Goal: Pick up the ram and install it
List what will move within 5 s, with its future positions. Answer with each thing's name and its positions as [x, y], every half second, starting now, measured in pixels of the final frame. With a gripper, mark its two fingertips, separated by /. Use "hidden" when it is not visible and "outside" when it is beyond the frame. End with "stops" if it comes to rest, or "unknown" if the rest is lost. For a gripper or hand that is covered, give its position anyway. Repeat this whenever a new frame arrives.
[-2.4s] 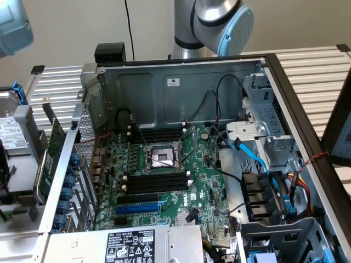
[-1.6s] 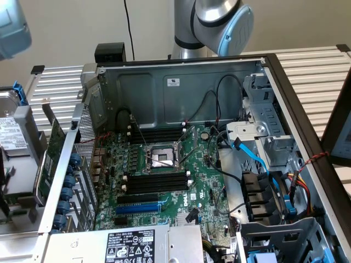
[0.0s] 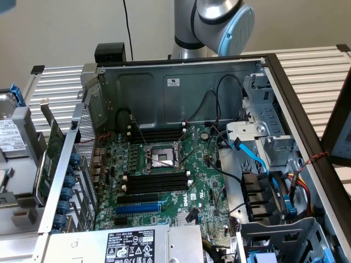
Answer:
green RAM stick: [7, 199] [6, 190] [5, 182] [5, 173] [6, 165] [8, 155] [9, 144] [9, 136] [10, 129] [11, 122] [24, 119]
black two-finger gripper: outside outside outside outside outside outside outside outside outside [22, 117]/[24, 114] [36, 116]/[37, 112]

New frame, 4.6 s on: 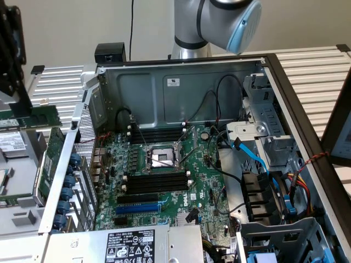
green RAM stick: [11, 121] [27, 119] [43, 117] [59, 114] [75, 109] [91, 105] [105, 102] [114, 97] [123, 93] [132, 89] [140, 84]
black two-finger gripper: [22, 117]/[24, 114] [39, 115]/[40, 112] [55, 113]/[57, 110] [72, 110]/[73, 107] [88, 106]/[89, 102] [104, 102]/[105, 99] [119, 99]/[119, 96] [127, 95]/[128, 91] [136, 90]/[136, 87] [144, 86]/[145, 83] [153, 82]/[153, 79]

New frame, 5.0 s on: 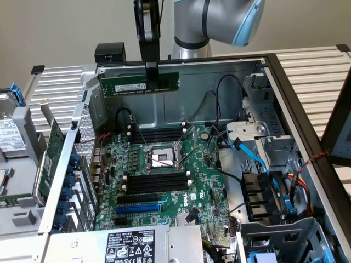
green RAM stick: [140, 84] [148, 83] [154, 82] [154, 81] [154, 83] [154, 86] [154, 91] [154, 95] [154, 100] [154, 105] [154, 108]
black two-finger gripper: [153, 82]/[153, 79] [161, 80]/[161, 77] [166, 79]/[166, 77] [166, 79]/[166, 76] [166, 80]/[166, 78] [166, 84]/[166, 81] [166, 88]/[166, 86] [165, 93]/[165, 90] [165, 98]/[165, 95] [165, 104]/[165, 101] [165, 106]/[165, 104]

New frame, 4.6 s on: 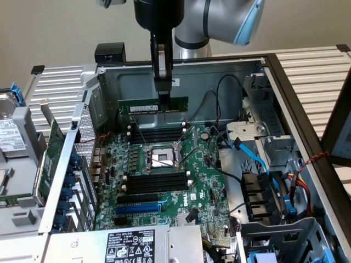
green RAM stick: [154, 106] [154, 109] [154, 111] [154, 116] [154, 120] [155, 124] [155, 129] [155, 133] [155, 137] [155, 141] [155, 144]
black two-finger gripper: [165, 105]/[165, 102] [165, 107]/[165, 104] [165, 109]/[165, 106] [165, 113]/[165, 111] [165, 118]/[165, 115] [165, 123]/[165, 120] [165, 127]/[165, 124] [165, 132]/[165, 129] [166, 136]/[166, 133] [166, 139]/[166, 136] [166, 143]/[166, 140]

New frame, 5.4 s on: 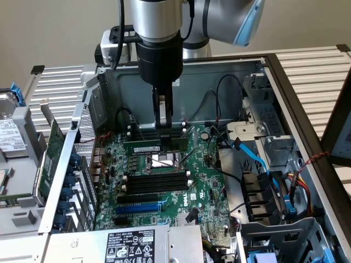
green RAM stick: [155, 147] [155, 151] [156, 154] [156, 158] [156, 161] [156, 163] [156, 165] [156, 166] stops
black two-finger gripper: [166, 146]/[166, 143] [165, 149]/[165, 147] [165, 153]/[165, 150] [165, 156]/[165, 153] [166, 159]/[166, 157] [166, 162]/[166, 159] [166, 163]/[166, 161] [166, 165]/[166, 162] stops

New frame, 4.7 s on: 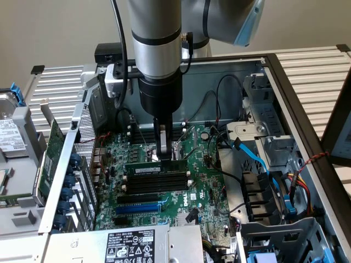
green RAM stick: [156, 168] [156, 169] [156, 169] [156, 170] [156, 172] [155, 174] [155, 175] stops
black two-finger gripper: [166, 167]/[166, 164] [166, 167]/[166, 164] [166, 168]/[166, 165] [166, 168]/[166, 165] [166, 171]/[166, 168] [166, 172]/[166, 170] [166, 173]/[166, 170] stops

